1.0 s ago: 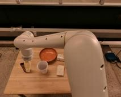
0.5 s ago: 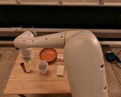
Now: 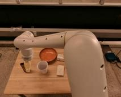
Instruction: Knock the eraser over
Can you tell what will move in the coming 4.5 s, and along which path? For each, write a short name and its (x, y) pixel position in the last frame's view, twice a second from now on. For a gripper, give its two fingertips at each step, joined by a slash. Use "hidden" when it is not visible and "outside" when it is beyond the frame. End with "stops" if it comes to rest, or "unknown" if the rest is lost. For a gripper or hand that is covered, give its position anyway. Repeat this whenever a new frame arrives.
dark rectangular eraser: (25, 68) (25, 68) (25, 68) (25, 68) (25, 68) (25, 68) (25, 68) (25, 67) (27, 64) (28, 63)
robot's right gripper: (28, 72)/(30, 60) (28, 72)/(30, 60) (28, 72)/(30, 60) (26, 72)/(28, 59) (24, 73)/(24, 60) (24, 73)/(24, 61) (23, 72)/(23, 60) (24, 69)/(25, 58) (25, 65)/(26, 54) (25, 63)/(24, 53)

